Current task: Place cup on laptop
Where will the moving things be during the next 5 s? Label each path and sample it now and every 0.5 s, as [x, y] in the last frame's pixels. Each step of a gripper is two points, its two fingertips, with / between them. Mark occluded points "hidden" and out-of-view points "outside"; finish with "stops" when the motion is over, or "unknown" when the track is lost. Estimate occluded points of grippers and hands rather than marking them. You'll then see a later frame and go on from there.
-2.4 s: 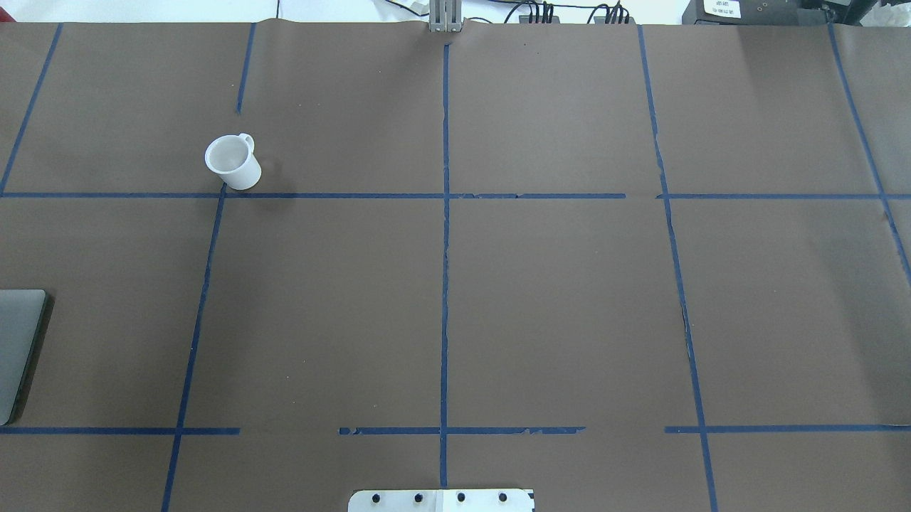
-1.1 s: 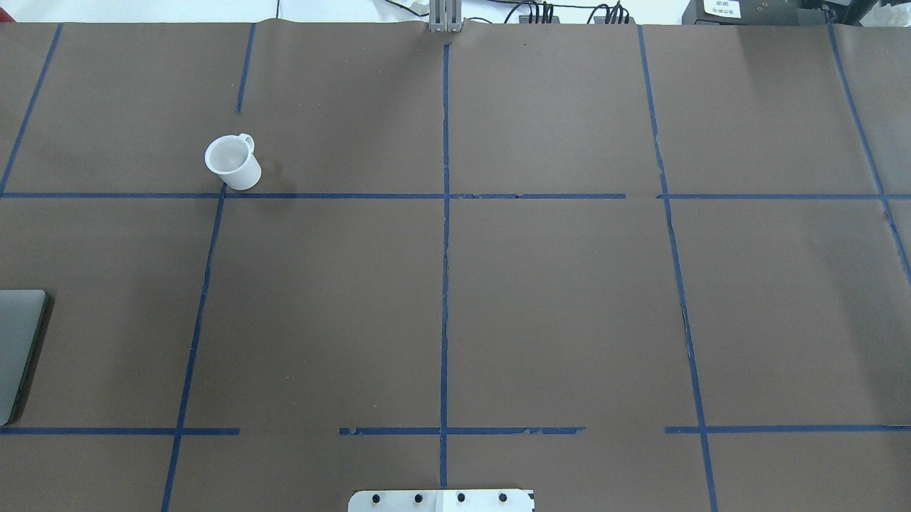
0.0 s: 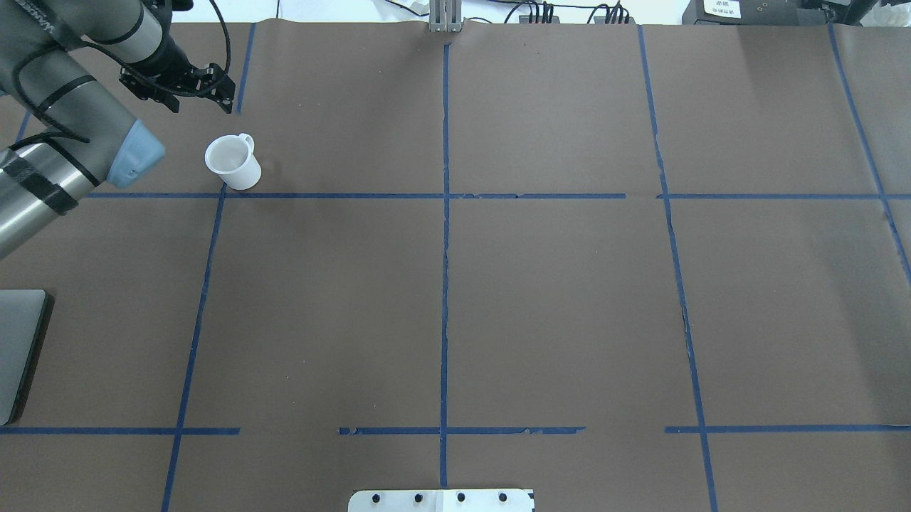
white cup with handle: [233, 162] [233, 162] [233, 162] [196, 169] [158, 176] [125, 182] hidden hidden hidden hidden hidden
robot's left gripper: [182, 109]/[229, 111] [198, 107]/[244, 112] [220, 135]/[262, 139] [242, 152]/[257, 154] [224, 133]/[231, 134] [129, 175]/[136, 176] outside outside outside outside outside

